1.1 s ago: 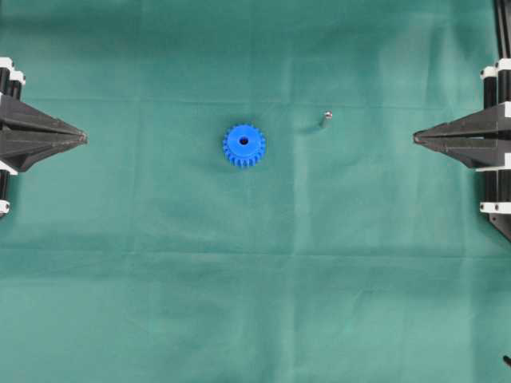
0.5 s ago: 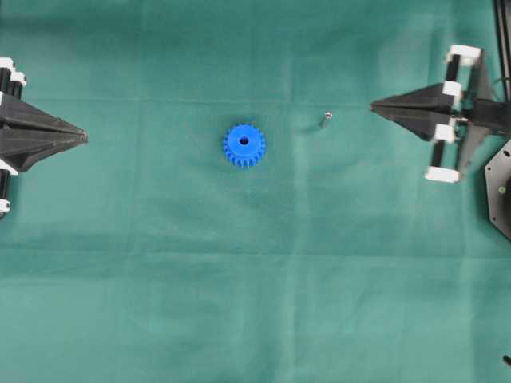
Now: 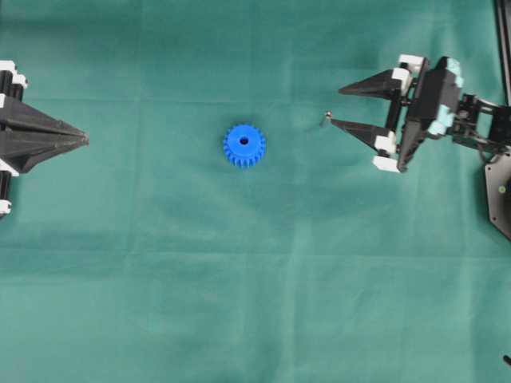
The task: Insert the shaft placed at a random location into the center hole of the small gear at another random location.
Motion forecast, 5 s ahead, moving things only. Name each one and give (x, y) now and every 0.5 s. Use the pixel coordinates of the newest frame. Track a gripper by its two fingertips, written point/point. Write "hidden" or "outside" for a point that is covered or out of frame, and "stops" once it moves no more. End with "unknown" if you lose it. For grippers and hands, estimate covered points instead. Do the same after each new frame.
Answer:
small metal shaft: (326, 120) (326, 120) (326, 120) (325, 115) (323, 111) (291, 118) (242, 128) (241, 136) (243, 141) stops
robot's right gripper: (332, 124)/(344, 88) (316, 129)/(327, 97) (322, 122)/(327, 109) (321, 119)/(326, 106) (322, 112)/(326, 98) (283, 119)/(287, 104) (234, 132)/(236, 116) (234, 139)/(237, 124) (235, 143)/(238, 128) (237, 148)/(239, 133) (237, 147)/(240, 133)

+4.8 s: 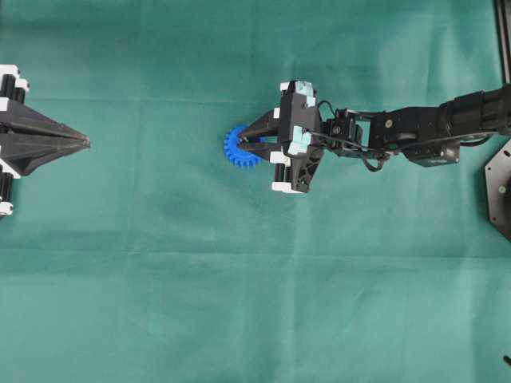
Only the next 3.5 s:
robot's right gripper: (237, 147)/(240, 133) (236, 155)/(241, 125) (229, 153)/(237, 107) (232, 141)/(240, 91) (292, 149)/(299, 98) (364, 157)/(370, 105) (371, 158)/(377, 106) (371, 158)/(377, 106)

